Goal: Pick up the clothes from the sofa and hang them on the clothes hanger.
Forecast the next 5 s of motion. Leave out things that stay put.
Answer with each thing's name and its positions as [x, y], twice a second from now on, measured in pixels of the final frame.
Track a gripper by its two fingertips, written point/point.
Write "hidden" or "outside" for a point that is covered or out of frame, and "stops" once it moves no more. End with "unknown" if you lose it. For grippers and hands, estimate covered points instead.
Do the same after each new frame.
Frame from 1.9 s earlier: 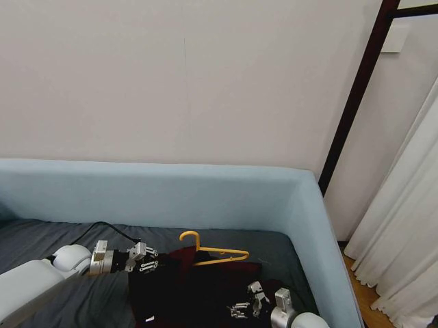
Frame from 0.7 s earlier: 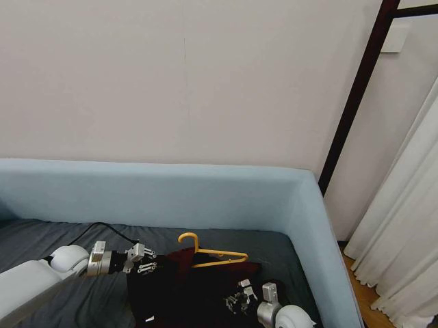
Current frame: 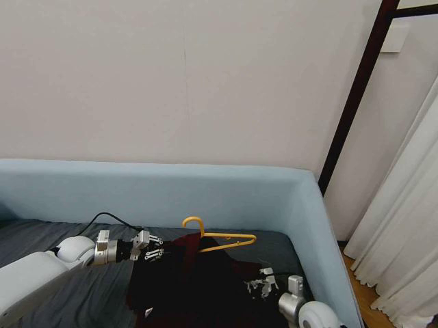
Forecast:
dark red shirt: [202, 288] [205, 284] [205, 284] [208, 282] [210, 278] [220, 272] [233, 260] [242, 240] [249, 229] [240, 229] [227, 237]
yellow plastic hanger: [203, 241] [211, 241] [207, 254] [205, 250] [212, 241] [237, 225] [250, 199] [256, 175] [259, 163] [248, 164] [235, 179]
robot's left gripper: [177, 247]/[177, 249] [186, 242]/[186, 244] [177, 257]/[177, 259] [178, 246]/[178, 248] [183, 238]/[183, 240] [210, 230]/[210, 231] [223, 208]/[224, 210] [226, 181]/[226, 183] [228, 171]/[228, 172] [217, 172]/[217, 173] [185, 180]/[185, 181]
robot's right gripper: [238, 281]/[237, 281] [256, 243]/[256, 243] [267, 239]/[267, 239] [265, 232]/[265, 232] [259, 222]/[259, 222] [259, 212]/[259, 212] [257, 193]/[257, 193] [258, 198]/[257, 198] [257, 212]/[257, 212] [260, 223]/[250, 233] [288, 208]/[269, 231]

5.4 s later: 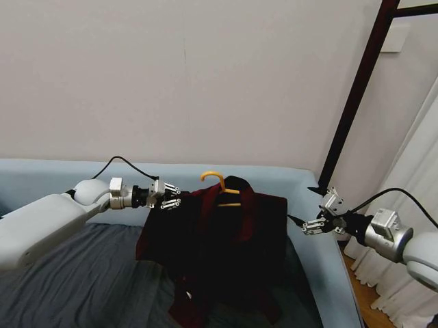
dark red shirt: [216, 246] [241, 259] [240, 264] [250, 268] [248, 268] [250, 263] [254, 254] [252, 243] [261, 243] [255, 241] [259, 241]
yellow plastic hanger: [224, 193] [242, 214] [250, 221] [255, 224] [252, 224] [254, 214] [257, 199] [264, 179] [266, 178] [259, 180] [261, 179]
robot's left gripper: [197, 198]/[197, 200] [214, 214]/[214, 216] [222, 219]/[221, 221] [224, 221]/[224, 223] [223, 222]/[223, 224] [213, 202]/[212, 217] [192, 178]/[196, 207] [183, 170]/[198, 197] [195, 186]/[217, 204] [209, 178]/[233, 190] [218, 177]/[230, 184]
robot's right gripper: [309, 190]/[290, 215] [308, 207]/[294, 233] [301, 220]/[291, 242] [292, 232]/[289, 239] [290, 238]/[289, 240] [290, 234]/[290, 235] [287, 230]/[287, 230] [292, 211]/[292, 211] [292, 213]/[292, 213] [285, 215]/[285, 216] [287, 214]/[286, 214]

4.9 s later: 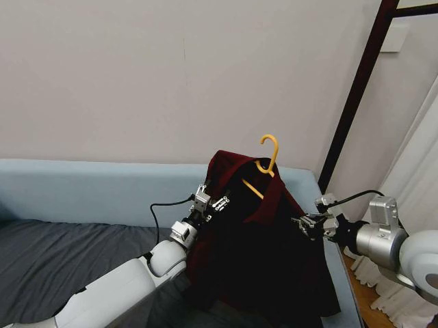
dark red shirt: [260, 241] [255, 241] [256, 237] [257, 234] [260, 237] [261, 241] [263, 237] [274, 220] [309, 204] [362, 189] [383, 176]
yellow plastic hanger: [262, 178] [259, 180] [258, 179] [259, 178] [265, 177] [265, 179] [270, 175] [290, 153] [326, 131] [378, 105] [431, 92]
robot's left gripper: [216, 177]/[231, 185] [222, 179]/[224, 180] [210, 159]/[211, 159] [206, 116]/[206, 117] [220, 148]/[220, 148] [229, 168]/[230, 170] [217, 202]/[230, 217] [164, 239]/[192, 246] [141, 258]/[172, 258] [146, 267]/[177, 268] [151, 271]/[182, 273]
robot's right gripper: [287, 214]/[287, 214] [285, 216]/[284, 216] [287, 214]/[287, 215] [286, 212]/[285, 212] [292, 211]/[291, 211] [290, 214]/[289, 214] [292, 212]/[292, 213] [310, 190]/[310, 190] [352, 174]/[351, 174] [411, 140]/[410, 140] outside

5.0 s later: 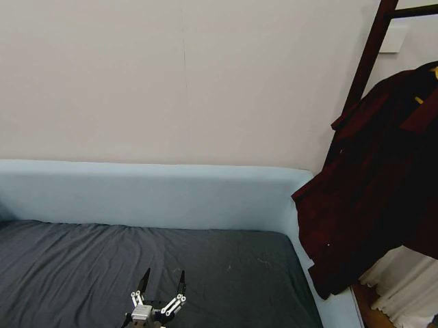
dark red shirt: [383, 176] [397, 198] [402, 168] [401, 158] [393, 181] [389, 146] [380, 126] [374, 115] [371, 115] [368, 126] [365, 126]
yellow plastic hanger: [431, 92] hidden hidden hidden [431, 114] [410, 90] [410, 61] [412, 41] [415, 34] [416, 37] [410, 37]
robot's left gripper: [151, 271]/[182, 273] [155, 277]/[186, 279] stops
robot's right gripper: outside outside outside outside outside [419, 123]/[418, 123] [422, 92]/[421, 92] [416, 77]/[416, 77] [408, 67]/[407, 67] [404, 79]/[404, 79] [400, 80]/[399, 80]

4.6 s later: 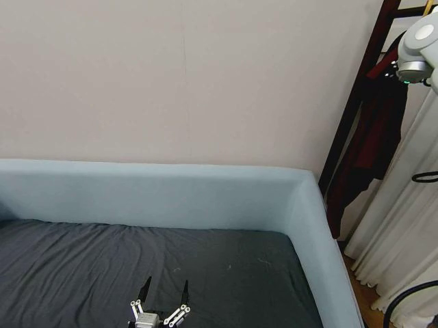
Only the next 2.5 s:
yellow plastic hanger: [416, 38] [408, 36] [402, 40] [396, 44] stops
robot's right gripper: [402, 78]/[401, 77] [398, 79]/[398, 79] [389, 79]/[379, 78] [434, 71]/[395, 75] [389, 110]/[348, 120] [375, 189]/[340, 192]

